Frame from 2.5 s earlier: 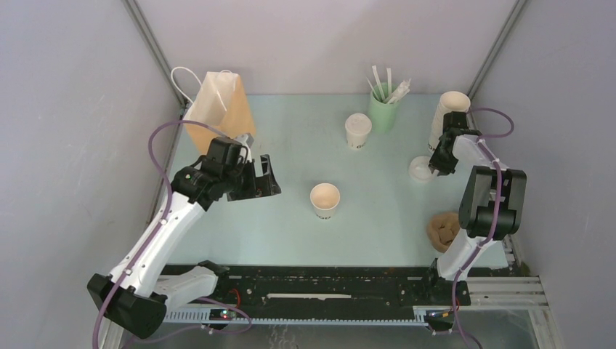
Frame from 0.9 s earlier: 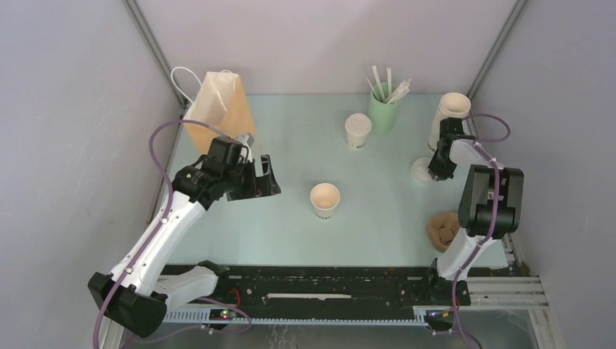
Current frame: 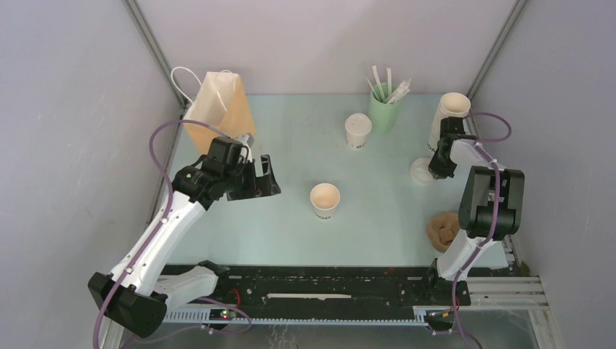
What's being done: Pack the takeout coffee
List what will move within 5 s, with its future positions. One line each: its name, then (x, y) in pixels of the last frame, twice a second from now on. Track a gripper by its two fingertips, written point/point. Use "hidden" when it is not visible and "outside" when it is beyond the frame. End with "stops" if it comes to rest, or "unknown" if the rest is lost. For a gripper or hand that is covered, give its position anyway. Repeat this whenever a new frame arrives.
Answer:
white plastic lid: (423, 171) (423, 169) (422, 167) (421, 169) (420, 171) (421, 172) (421, 172) (421, 173) hidden (320, 181) hidden
robot's left gripper: (252, 194)/(278, 190) (252, 194)/(278, 190) (252, 194)/(278, 190) (252, 194)/(278, 190) (251, 194)/(278, 190) (251, 194)/(278, 190) (252, 194)/(278, 190) (252, 194)/(278, 190) (268, 168)/(292, 159) (295, 164)/(310, 155) (309, 180)/(319, 178)
robot's right gripper: (437, 177)/(437, 177) (439, 173)/(439, 173) (438, 170)/(438, 170) (434, 174)/(434, 174) (426, 170)/(434, 175) (404, 165)/(414, 166) (406, 165)/(411, 166) (412, 165)/(412, 165) (361, 153)/(361, 153) (321, 204)/(321, 204) (326, 204)/(326, 204)

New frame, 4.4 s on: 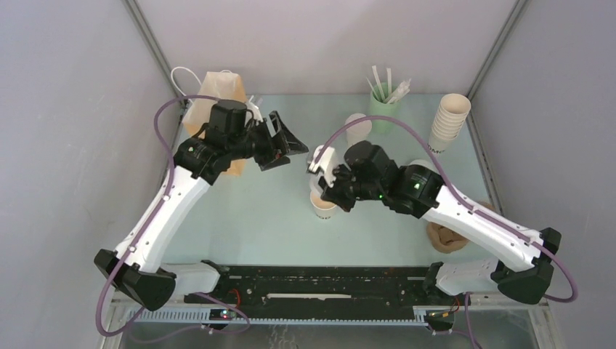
white plastic lid: (320, 181) hidden hidden (321, 150) (322, 121) (323, 99) (324, 99) (323, 101) (321, 102) (323, 104) (325, 111)
robot's left gripper: (291, 160)/(307, 149) (308, 176)/(318, 174) (314, 181)/(314, 181) (308, 159)/(308, 159) (318, 111)/(318, 111) (320, 108)/(320, 108) (320, 107)/(320, 107) (320, 109)/(320, 109) (320, 110)/(320, 110) (320, 113)/(320, 113) (316, 132)/(314, 115)
robot's right gripper: (322, 197)/(322, 197) (325, 204)/(325, 204) (326, 203)/(326, 203) (349, 159)/(375, 146) (331, 109)/(334, 123) (335, 93)/(329, 108) (330, 96)/(327, 112) (330, 95)/(326, 110) (328, 93)/(324, 109) (326, 97)/(324, 112) (328, 101)/(328, 114)

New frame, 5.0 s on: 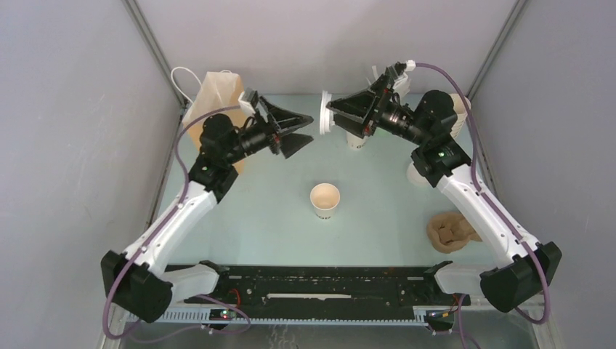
white plastic lid: (325, 112) (322, 171) (326, 188) (327, 194) stops
robot's left gripper: (311, 136)/(311, 118) (262, 184)/(280, 168) (250, 195)/(272, 182) (252, 197)/(274, 184) (253, 198)/(275, 184) (254, 196)/(276, 183) (256, 194)/(277, 181) (258, 194)/(279, 181) (286, 198)/(305, 189) (303, 198)/(319, 191) (307, 197)/(320, 191)
robot's right gripper: (329, 104)/(331, 116) (315, 172)/(337, 162) (317, 198)/(337, 182) (317, 197)/(337, 182) (315, 196)/(335, 181) (317, 199)/(337, 184) (316, 200)/(336, 185) (316, 199)/(338, 183) (332, 182)/(354, 175) (333, 185)/(347, 186) (329, 183)/(340, 186)

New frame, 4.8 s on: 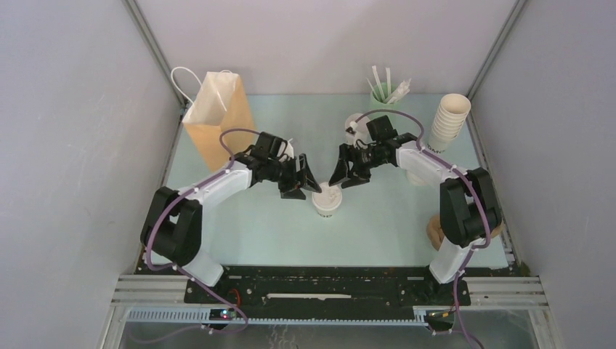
robot's right gripper: (330, 183)/(342, 186) (328, 181)/(339, 186) (331, 189)/(344, 195) (330, 197)/(341, 205) (333, 189)/(343, 197) (333, 184)/(346, 191) (336, 184)/(347, 190) (334, 185)/(346, 192) (334, 188)/(345, 194) (335, 188)/(347, 199) (336, 193)/(345, 202)

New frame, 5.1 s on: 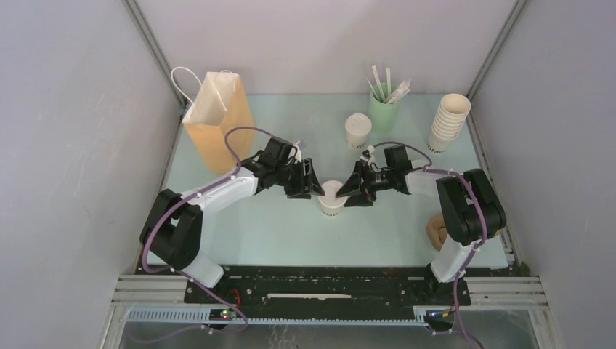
white plastic lid: (332, 194) (332, 194) (332, 194) (332, 194) (333, 194) (333, 195) (336, 191) (373, 161) (379, 147) stops
white paper cup: (332, 198) (332, 198) (332, 198) (332, 198) (332, 198) (332, 198) (336, 194) (372, 165) (378, 153) stops
robot's left gripper: (311, 197)/(323, 194) (307, 197)/(323, 193) (301, 187)/(324, 184) (252, 171)/(280, 165) (247, 179)/(275, 173) (247, 180)/(275, 173) (248, 180)/(276, 173) (249, 181)/(277, 174) (249, 178)/(277, 172) (249, 173)/(278, 166) (261, 174)/(288, 171)
robot's right gripper: (337, 196)/(344, 205) (336, 189)/(346, 198) (339, 177)/(355, 186) (318, 191)/(340, 177) (322, 195)/(344, 180) (321, 197)/(342, 183) (325, 192)/(344, 180) (366, 157)/(387, 152) (367, 145)/(391, 142) (374, 136)/(401, 134) (433, 189)/(453, 206)

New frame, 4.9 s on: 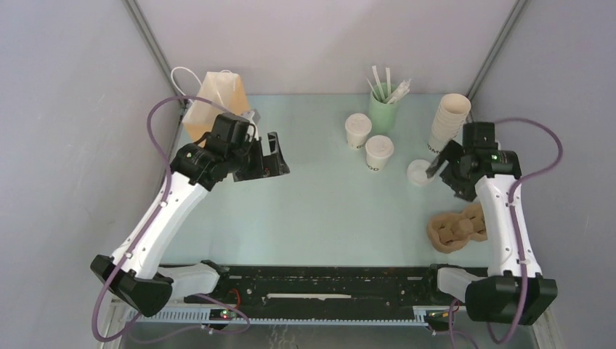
brown pulp cup carrier: (464, 227) (464, 227) (464, 227) (463, 226) (462, 226) (458, 220) (456, 218) (454, 215) (451, 213) (447, 211) (444, 209)
robot's left gripper: (259, 174)/(287, 170) (257, 187)/(283, 189) (257, 192)/(284, 198) stops
robot's right gripper: (430, 178)/(454, 194) (436, 209)/(448, 225) (442, 212)/(450, 226) (446, 216)/(449, 220) (451, 215)/(454, 220) (459, 213)/(459, 213) (459, 210)/(459, 210) (446, 206)/(446, 206) (452, 200)/(452, 200) (437, 203)/(438, 203) (437, 195)/(452, 199)

